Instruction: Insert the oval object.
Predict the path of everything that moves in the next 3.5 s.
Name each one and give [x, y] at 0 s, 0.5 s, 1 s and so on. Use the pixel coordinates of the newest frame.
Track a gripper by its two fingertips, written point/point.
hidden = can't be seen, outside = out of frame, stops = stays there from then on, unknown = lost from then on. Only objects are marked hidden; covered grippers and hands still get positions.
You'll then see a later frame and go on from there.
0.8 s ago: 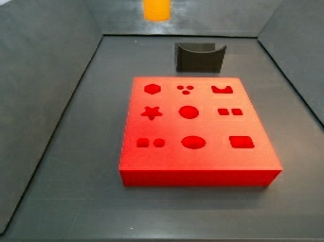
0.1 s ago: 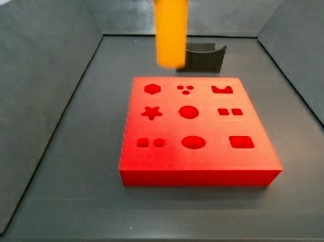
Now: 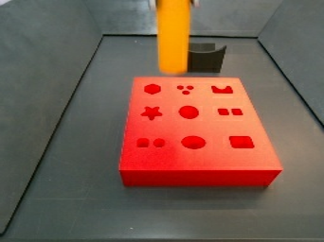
orange oval peg: [173, 34] [191, 82] [195, 95] [198, 109] [200, 117] [199, 120] [195, 128] [191, 137]
robot gripper: [156, 18]/[191, 16] [174, 76]/[213, 74] [180, 91]/[215, 87] [185, 105]/[218, 101] [189, 114]/[219, 109] [187, 118]/[217, 113] [183, 128]/[212, 123] [179, 140]/[206, 136]

